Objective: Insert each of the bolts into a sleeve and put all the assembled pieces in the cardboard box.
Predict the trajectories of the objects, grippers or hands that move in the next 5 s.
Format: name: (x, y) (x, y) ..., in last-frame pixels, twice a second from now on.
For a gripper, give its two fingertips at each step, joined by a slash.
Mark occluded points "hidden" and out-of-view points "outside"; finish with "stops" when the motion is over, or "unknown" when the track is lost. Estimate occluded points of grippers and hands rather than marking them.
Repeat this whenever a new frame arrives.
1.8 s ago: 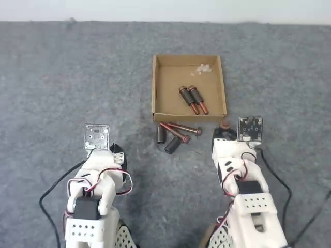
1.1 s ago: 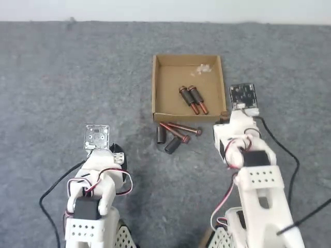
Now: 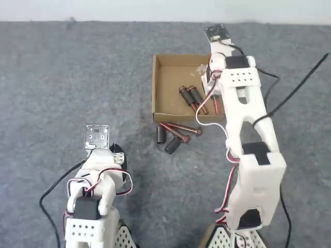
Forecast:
copper bolt in black sleeve: (215, 98) (212, 99) (210, 100) (207, 100) hidden hidden (207, 100) stops
right gripper: (209, 96)/(219, 94) (206, 97)/(216, 95) (204, 96)/(217, 93) (207, 93)/(220, 90) (203, 110)/(215, 105) (182, 144)/(190, 136) (172, 160)/(177, 149) (173, 160)/(176, 147) (173, 154)/(176, 141) (173, 151)/(175, 138) (173, 149)/(177, 140)

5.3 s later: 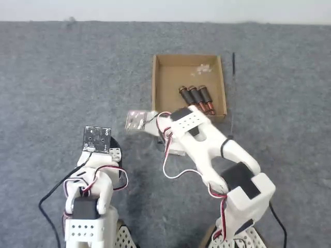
black sleeve: hidden hidden hidden (249, 151) (249, 154) (249, 158) stops
left gripper: (114, 142)/(109, 141) (114, 142)/(109, 141) (114, 142)/(109, 141) (114, 142)/(109, 141) (114, 142)/(109, 141) (114, 142)/(109, 142) (114, 142)/(109, 142) (114, 142)/(109, 142) (119, 144)/(114, 143) (124, 146)/(119, 144) (149, 150)/(147, 146)
right gripper: (174, 147)/(178, 138) (206, 137)/(216, 133) (230, 143)/(240, 142) (245, 148)/(255, 149) (244, 151)/(254, 153) (244, 154)/(254, 156) (244, 156)/(253, 157) stops

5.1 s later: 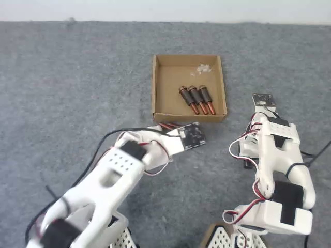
black sleeve: hidden hidden hidden hidden hidden (164, 150) (165, 153) (167, 159) (169, 170) stops
copper bolt: (175, 131) hidden hidden hidden hidden hidden hidden hidden (175, 147) stops
left gripper: (154, 151)/(153, 146) (169, 143)/(168, 133) (173, 139)/(173, 129) (177, 139)/(178, 128) (178, 140)/(177, 131) (179, 142)/(177, 134) (179, 142)/(176, 136) (179, 142)/(175, 137) stops

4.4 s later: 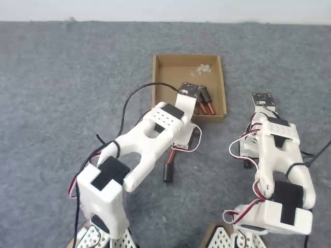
black sleeve: (248, 161) (248, 161) (248, 161) (248, 161) hidden hidden hidden (236, 71) (217, 75) (202, 108) (191, 119)
copper bolt: (174, 148) (175, 148) (169, 144) (154, 132) (133, 130) (112, 130) (95, 130) (95, 128) stops
left gripper: (180, 142)/(174, 140) (181, 141)/(175, 139) (174, 136)/(169, 134) (158, 125)/(152, 124) (137, 122)/(130, 122) (114, 122)/(108, 123) (96, 122)/(90, 123) (97, 120)/(90, 121) stops
right gripper: (244, 158)/(254, 158) (244, 158)/(254, 158) (244, 158)/(254, 158) (244, 158)/(254, 158) (248, 144)/(258, 145) (252, 127)/(262, 129) (251, 104)/(262, 107) (230, 69)/(241, 69) (211, 74)/(222, 72) (196, 107)/(207, 104) (185, 119)/(196, 115)

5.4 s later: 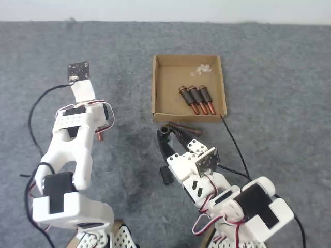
black sleeve: (165, 131) (165, 131) (165, 133) (165, 135) (165, 137) (166, 137) stops
copper bolt: (98, 125) (112, 121) (125, 109) (138, 97) (148, 92) (151, 97) (155, 102) (157, 107) (159, 113) (160, 118) (151, 115)
left gripper: (100, 117)/(94, 118) (115, 113)/(109, 113) (128, 102)/(122, 101) (141, 91)/(134, 89) (150, 86)/(144, 84) (154, 92)/(147, 90) (158, 98)/(151, 95) (160, 104)/(154, 101) (162, 110)/(155, 107) (163, 116)/(157, 113) (153, 111)/(147, 109)
right gripper: (159, 132)/(170, 127) (159, 132)/(170, 127) (160, 134)/(170, 129) (160, 136)/(170, 131) (160, 137)/(170, 132) (161, 138)/(171, 133) stops

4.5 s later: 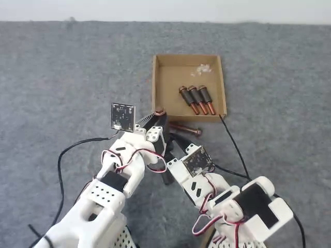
black sleeve: (167, 139) (167, 139) (167, 139) (168, 138) (163, 131) (158, 126) (157, 127) (158, 128) (158, 129) (157, 131) (158, 137)
copper bolt: (160, 118) (151, 115) (141, 111) (131, 107) (130, 106) (130, 105) (140, 106) (144, 108) (149, 114) stops
left gripper: (163, 116)/(157, 113) (153, 111)/(147, 109) (143, 107)/(137, 105) (133, 102)/(127, 101) (132, 100)/(125, 99) (132, 99)/(125, 98) (142, 100)/(135, 98) (147, 103)/(140, 101) (151, 110)/(144, 108) (153, 109)/(145, 107) (153, 112)/(146, 110)
right gripper: (162, 140)/(172, 135) (162, 140)/(172, 134) (162, 139)/(172, 134) (162, 139)/(172, 133) (158, 132)/(167, 126) (153, 127)/(163, 121) (153, 129)/(162, 122) (153, 129)/(162, 123) (152, 130)/(162, 123) (152, 132)/(162, 126) (152, 138)/(162, 132)

